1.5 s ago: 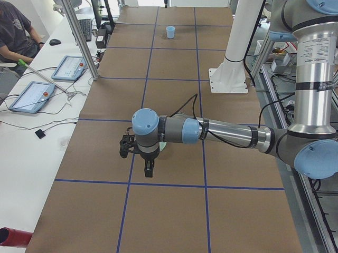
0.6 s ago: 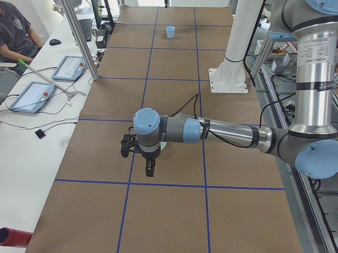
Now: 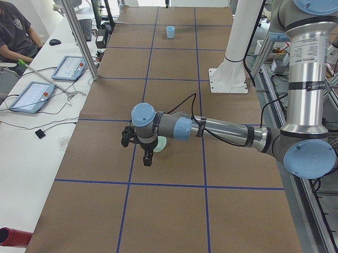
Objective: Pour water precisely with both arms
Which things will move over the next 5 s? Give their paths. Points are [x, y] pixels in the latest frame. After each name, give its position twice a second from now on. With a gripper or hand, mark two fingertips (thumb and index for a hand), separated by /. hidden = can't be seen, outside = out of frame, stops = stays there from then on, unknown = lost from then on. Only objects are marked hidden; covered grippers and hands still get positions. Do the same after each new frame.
pale green bowl: [156, 143] [156, 143] [155, 143] [155, 143] [154, 143] [152, 122] [154, 99] [158, 89] [163, 79] [166, 74] [165, 75]
robot's left gripper: [150, 164]/[153, 147] [152, 160]/[153, 144] [153, 158]/[154, 144] [154, 156]/[155, 147] [154, 151]/[155, 151] [153, 132]/[153, 132] [158, 93]/[158, 92] [166, 79]/[166, 78] stops

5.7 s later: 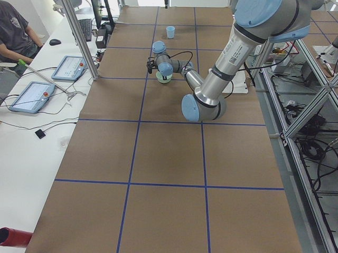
light blue cup: [171, 32] [171, 32] [171, 32] [171, 32] [171, 32] [171, 32] [171, 32] [170, 32] [167, 33] [164, 34] [161, 36]
robot's left gripper: [165, 79]/[165, 79] [163, 80]/[162, 75] [161, 79]/[159, 71] [160, 82]/[158, 74] [160, 84]/[158, 76] [158, 85]/[155, 76] [156, 88]/[154, 79] [155, 89]/[153, 80] [155, 90]/[153, 80] [155, 90]/[152, 80] [153, 95]/[151, 85]
robot's right gripper: [167, 9]/[168, 5] [167, 9]/[167, 5] [168, 14]/[167, 11] [175, 22]/[171, 19] [178, 25]/[172, 22] [178, 30]/[172, 26] [176, 33]/[171, 29] [174, 34]/[169, 31] [174, 34]/[169, 32] [170, 36]/[166, 33] [162, 39]/[159, 37]

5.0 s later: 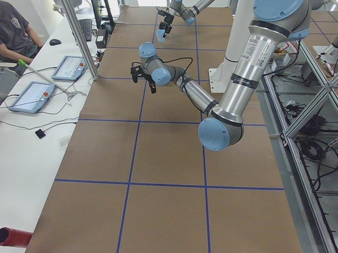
light blue cup: [161, 35] [161, 48] [162, 60] [162, 60] [162, 60] [162, 61] [161, 61] [161, 61] [161, 61] [160, 53] [160, 44]
robot's left gripper: [153, 95]/[151, 85] [148, 106]/[147, 96] [143, 113]/[143, 103] [143, 115]/[142, 105] [143, 116]/[143, 106] [143, 116]/[143, 106] [143, 116]/[143, 107] [143, 116]/[143, 107] [143, 116]/[143, 106] [143, 114]/[143, 104] [143, 113]/[143, 103]
robot's right gripper: [163, 39]/[159, 37] [161, 54]/[157, 50] [166, 63]/[161, 58] [166, 62]/[160, 57] [165, 61]/[158, 57] [166, 60]/[158, 57] [165, 59]/[156, 58] [165, 58]/[157, 57] [166, 60]/[158, 58] [165, 55]/[158, 50] [163, 46]/[159, 40]

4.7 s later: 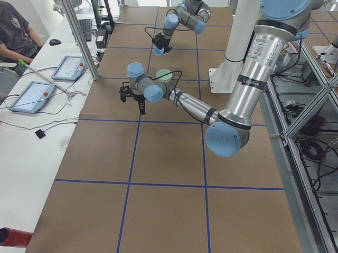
light blue cup: [160, 50] [160, 40] [160, 30] [160, 26] [160, 26] [160, 27] stops
robot's left gripper: [143, 114]/[143, 104] [143, 111]/[143, 101] [143, 110]/[143, 100] [144, 108]/[143, 98] [144, 108]/[143, 97] [144, 107]/[143, 97] [145, 107]/[143, 97] [145, 107]/[143, 97] [144, 106]/[143, 96] [148, 96]/[146, 87] [157, 84]/[156, 76]
robot's right gripper: [164, 51]/[159, 45] [161, 42]/[158, 36] [161, 31]/[159, 26] [160, 29]/[161, 25] [160, 29]/[161, 26] [161, 30]/[162, 27] [161, 30]/[163, 27] [161, 30]/[163, 27] [161, 29]/[164, 25] [162, 19]/[164, 16] [161, 12]/[162, 8]

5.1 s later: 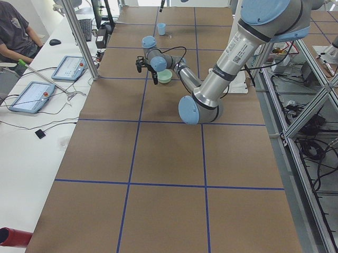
pale green bowl: [164, 76] [162, 75] [160, 73] [157, 89] [153, 121] [153, 132] [153, 140] [154, 147] stops
robot's left gripper: [160, 83]/[159, 75] [164, 85]/[164, 79] [163, 81]/[163, 80] [157, 90]/[157, 89] [152, 127]/[152, 127] [152, 149]/[152, 149] [147, 153]/[149, 146] [137, 152]/[141, 136] [134, 168]/[139, 150] [135, 168]/[140, 151] [140, 166]/[143, 148]

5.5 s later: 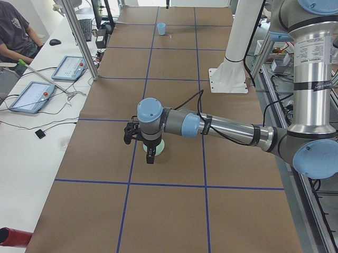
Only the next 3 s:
hand on the left: outside [33, 57]/[35, 60] [26, 53]/[28, 56] [18, 48]/[20, 53] stops
hand on the right: outside [26, 51]/[29, 55] [18, 50]/[20, 55] [8, 49]/[10, 54] stops
robot's left gripper: [151, 161]/[154, 143] [158, 165]/[160, 147] [160, 170]/[162, 152] [164, 172]/[166, 154] stops

